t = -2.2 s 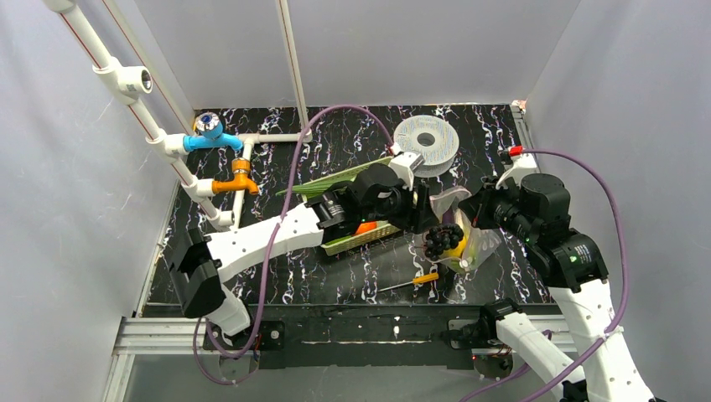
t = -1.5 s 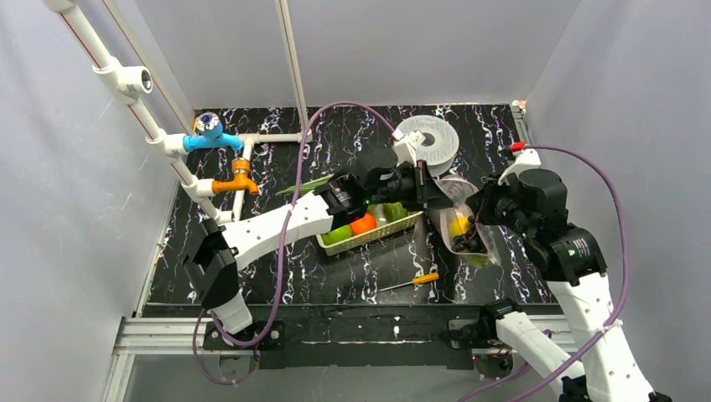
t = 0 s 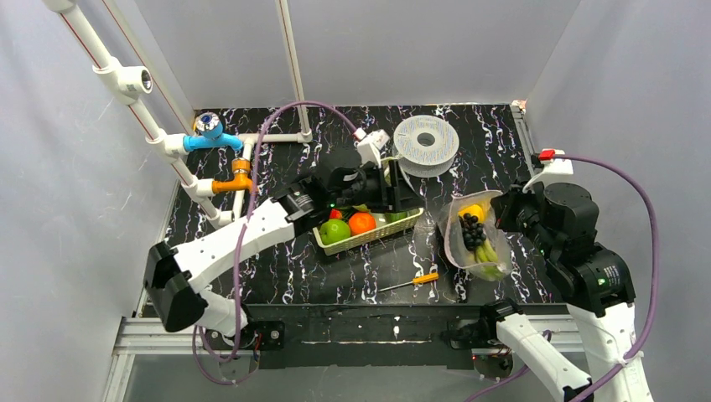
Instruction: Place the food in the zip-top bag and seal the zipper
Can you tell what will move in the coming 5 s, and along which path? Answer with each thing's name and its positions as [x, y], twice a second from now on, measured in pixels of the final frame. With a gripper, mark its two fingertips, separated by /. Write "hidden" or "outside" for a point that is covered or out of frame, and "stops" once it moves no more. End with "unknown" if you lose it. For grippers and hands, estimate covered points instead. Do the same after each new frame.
clear zip-top bag: [473, 234] [478, 237] [470, 237] [462, 233] [463, 233] [463, 233] [463, 232] [462, 230] [459, 229] stops
bunch of dark grapes: [472, 231] [474, 237] [468, 236] [462, 232] [463, 231] [463, 231] [461, 230] [459, 229] hidden [449, 238] hidden
green apple: [334, 232] [334, 232] [334, 232] [334, 232] [334, 232] [335, 229] [355, 215] [411, 214] [453, 228] [453, 221] [455, 230]
yellow-green bananas: [487, 259] [493, 260] [491, 261] [480, 259] [481, 258] [481, 257] [479, 256] [475, 254] [469, 255] [462, 256] [458, 257]
yellow-orange fruit: [473, 214] [469, 221] [454, 222] [458, 217] stops
robot's left gripper: [411, 201]/[424, 204] [362, 196]/[381, 203] [344, 211]/[366, 220] [330, 220]/[353, 228] [329, 225]/[353, 231] [328, 219]/[351, 227] [336, 200]/[360, 208] [406, 193]/[415, 211] [454, 213]/[463, 235] [450, 199]/[465, 221] [444, 196]/[464, 225]
robot's right gripper: [493, 200]/[493, 200] [491, 201]/[491, 201] [489, 201]/[489, 201] [484, 198]/[484, 198] [484, 198]/[484, 198] [483, 198]/[483, 198] [480, 198]/[480, 198] [475, 196]/[475, 196] stops

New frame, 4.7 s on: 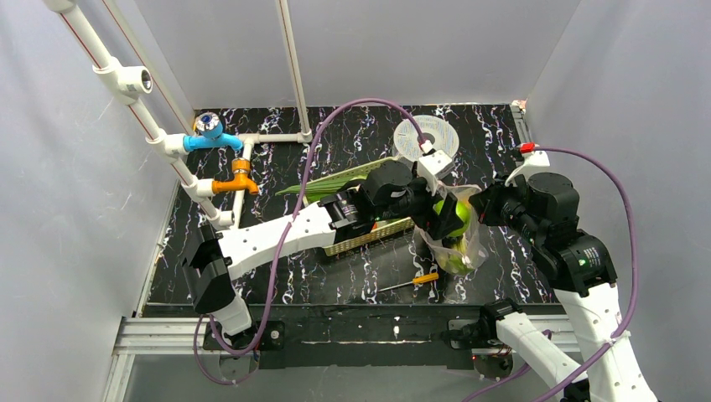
green apple: [451, 218] [458, 238] [461, 241] [462, 243] [461, 245] [459, 246] [456, 247] [454, 246] [453, 246] [452, 247] [449, 250]
red-orange fruit: hidden hidden hidden hidden hidden [328, 220] [328, 221] [328, 221] [328, 220] hidden [418, 252]
yellow-orange fruit: [460, 211] [457, 212] [453, 212] [451, 212] [449, 211] [447, 209] stops
robot's left gripper: [446, 199]/[463, 223] [440, 195]/[460, 224] [379, 187]/[406, 215] [342, 206]/[373, 224] [326, 198]/[349, 220] [329, 205]/[342, 225] [325, 204]/[339, 228] [328, 211]/[336, 225] [330, 205]/[338, 218] [348, 215]/[357, 230] [413, 241]/[421, 255]
robot's right gripper: [472, 198]/[472, 198] [472, 198]/[472, 198] [472, 199]/[472, 199] [473, 201]/[473, 201] [474, 202]/[474, 202] [470, 200]/[470, 200] [465, 202]/[465, 202] [461, 202]/[461, 202] [460, 204]/[460, 204] stops

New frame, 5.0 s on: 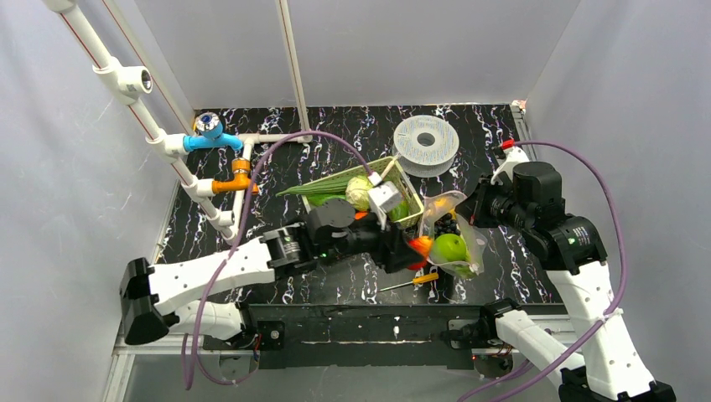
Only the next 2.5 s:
red-orange fruit: [418, 252] [440, 239] [446, 222] stops
yellow-green bananas: [460, 263] [451, 265] [443, 264] [436, 264] [441, 265] [447, 266]
robot's left gripper: [414, 241]/[423, 256] [434, 231]/[446, 244] [439, 216]/[452, 229] [431, 206]/[453, 228] [378, 193]/[405, 219] [316, 206]/[348, 222]

